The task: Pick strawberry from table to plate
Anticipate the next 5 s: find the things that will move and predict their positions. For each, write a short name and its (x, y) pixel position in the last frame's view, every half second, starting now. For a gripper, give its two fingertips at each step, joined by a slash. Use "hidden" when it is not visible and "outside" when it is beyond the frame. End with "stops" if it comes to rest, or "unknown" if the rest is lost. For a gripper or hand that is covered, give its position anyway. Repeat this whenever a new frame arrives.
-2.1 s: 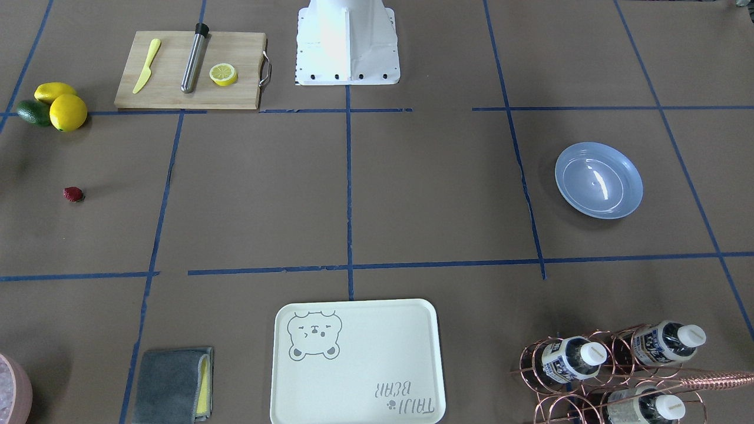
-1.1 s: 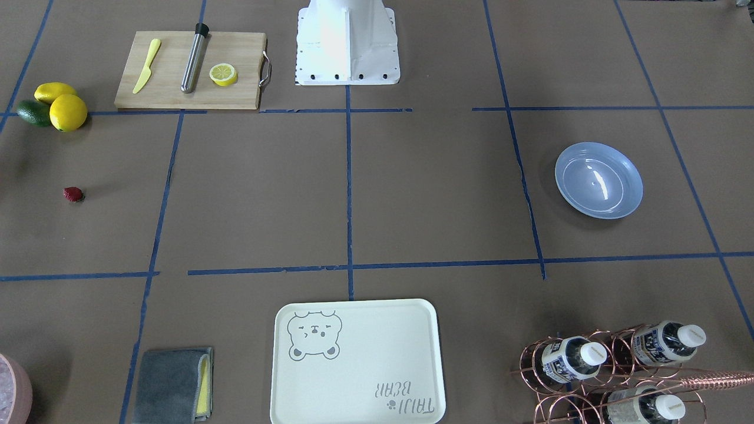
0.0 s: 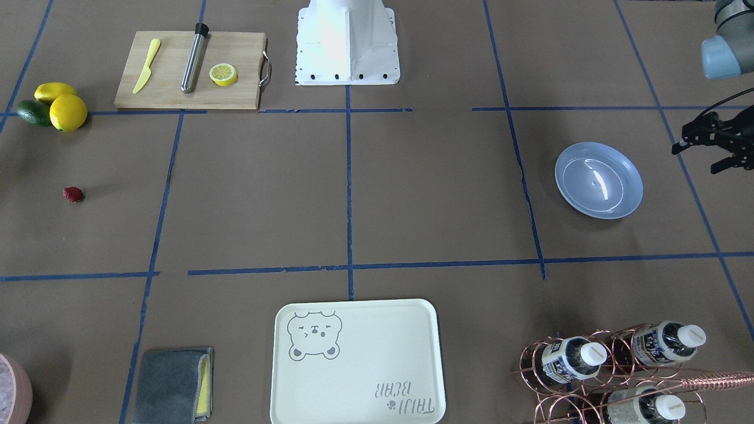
blue plate: (598, 180) (598, 180) (598, 180) (580, 178) (544, 174) (507, 170) (452, 169) (375, 171) (356, 176) (353, 180) (351, 184)
robot's left gripper: (705, 172)/(669, 154) (683, 189)/(647, 176) (662, 195)/(627, 182) (648, 195)/(618, 183) (627, 191)/(623, 189) (578, 178)/(576, 177) (451, 163)/(449, 162) (403, 171)/(401, 170) (392, 178)/(391, 177) (391, 183)/(389, 183) (398, 184)/(379, 179)
robot's right gripper: outside outside outside outside outside outside outside outside outside outside (13, 165)/outside

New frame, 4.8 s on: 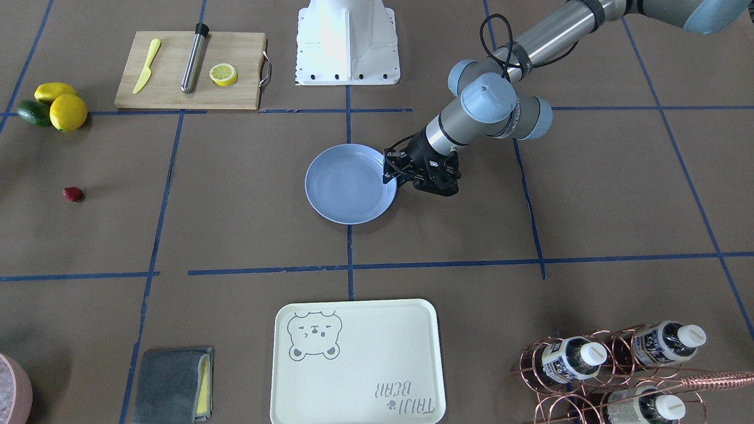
red strawberry: (73, 194) (73, 194) (73, 194) (73, 194) (73, 194) (86, 189) (145, 181) (244, 175) (343, 169) (349, 178) (351, 185)
robot's left gripper: (392, 183)/(385, 182) (403, 181)/(372, 173) (403, 179)/(371, 170) (404, 179)/(371, 170) (404, 179)/(372, 170) (405, 178)/(372, 169) (405, 176)/(372, 166) (421, 173)/(388, 162) (477, 163)/(446, 150) (497, 160)/(467, 146) (498, 160)/(467, 146)
robot's right gripper: outside (53, 175)/(8, 185) (86, 191)/(46, 198) (95, 193)/(57, 199) (92, 194)/(67, 198) (94, 192)/(80, 194) (152, 181)/(137, 183) (279, 167)/(265, 167) (354, 173)/(341, 171) (358, 182)/(346, 179) (359, 190)/(347, 187)

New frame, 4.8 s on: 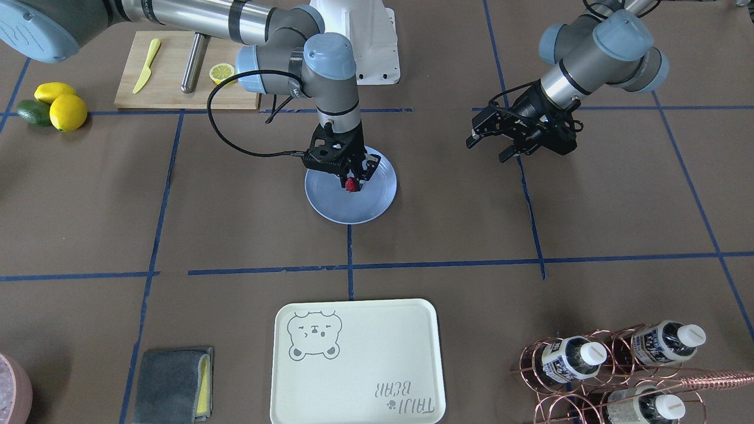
robot's left gripper: (498, 160)/(467, 146) (498, 160)/(467, 146) (498, 160)/(468, 146) (530, 163)/(499, 149) (627, 165)/(592, 147) (714, 156)/(677, 136) outside/(732, 131) outside outside outside outside
robot's right gripper: (359, 189)/(347, 186) (359, 190)/(347, 188) (369, 188)/(337, 182) (299, 173)/(261, 168) (150, 166)/(106, 167) outside outside outside stops

